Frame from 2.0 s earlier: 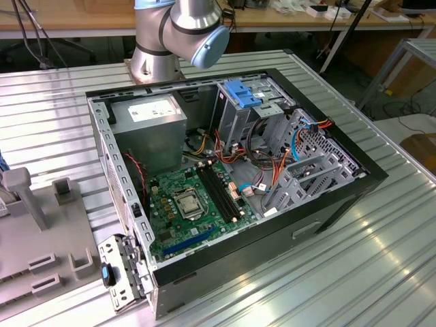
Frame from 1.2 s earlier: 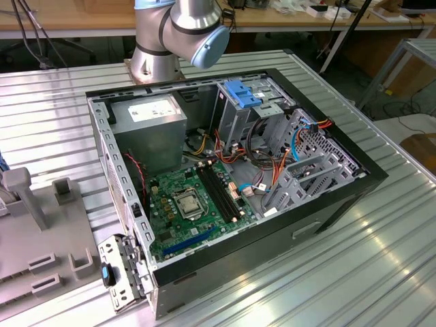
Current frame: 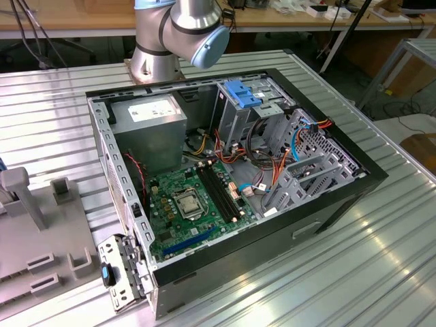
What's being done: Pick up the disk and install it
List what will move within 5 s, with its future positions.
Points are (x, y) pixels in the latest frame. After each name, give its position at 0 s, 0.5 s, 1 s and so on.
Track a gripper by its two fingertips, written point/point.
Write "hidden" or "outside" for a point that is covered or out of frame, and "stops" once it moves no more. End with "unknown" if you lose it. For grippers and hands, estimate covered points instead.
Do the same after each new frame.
hard disk in blue caddy: (1, 183) (1, 183) (1, 183) (1, 183) (1, 182) (1, 182) (1, 181) (1, 179) (1, 175) (1, 170) (0, 165)

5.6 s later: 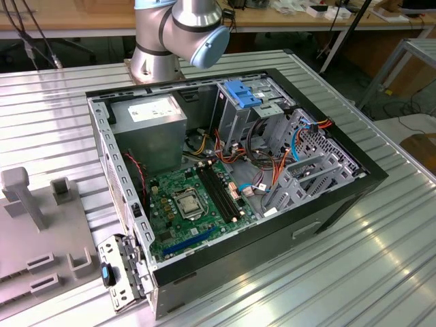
hard disk in blue caddy: hidden hidden hidden hidden hidden hidden hidden hidden hidden (1, 82) (6, 68)

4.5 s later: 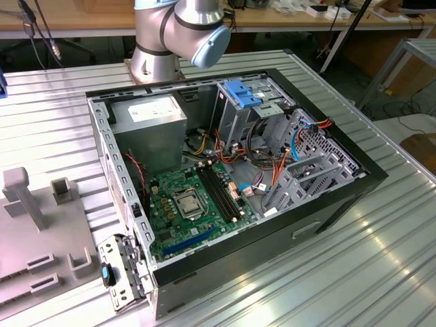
hard disk in blue caddy: (1, 82) (6, 68) (12, 53) (20, 45) (34, 44) (47, 42) (67, 41) (90, 40) (114, 39) (141, 37) (161, 37)

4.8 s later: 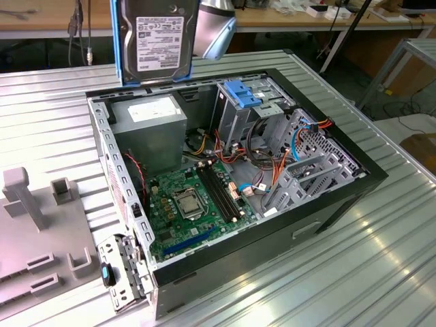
hard disk in blue caddy: (157, 36) (167, 38) (178, 39) (189, 40) (195, 43) (201, 47) (206, 51) (211, 55) (216, 59) (225, 59) (231, 59)
gripper: outside outside outside outside/(182, 3) outside/(188, 9) (185, 4)/(195, 14) (190, 6)/(199, 16) (195, 11)/(204, 21) (200, 15)/(210, 26) (210, 16)/(221, 27) (222, 17)/(232, 27)

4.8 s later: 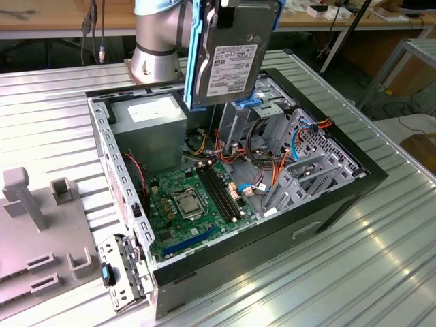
hard disk in blue caddy: (230, 59) (233, 59) (236, 59) (239, 59) (244, 60) (249, 61) (256, 66) (263, 72) (270, 78) (276, 82) (281, 85)
gripper: (218, 17)/(228, 27) (224, 17)/(234, 27) (224, 17)/(234, 27) (224, 17)/(234, 27) (226, 17)/(237, 27) (237, 17)/(247, 27) (244, 26)/(256, 36) (255, 33)/(267, 44) (261, 36)/(273, 47) (268, 42)/(280, 53) (273, 46)/(286, 58)

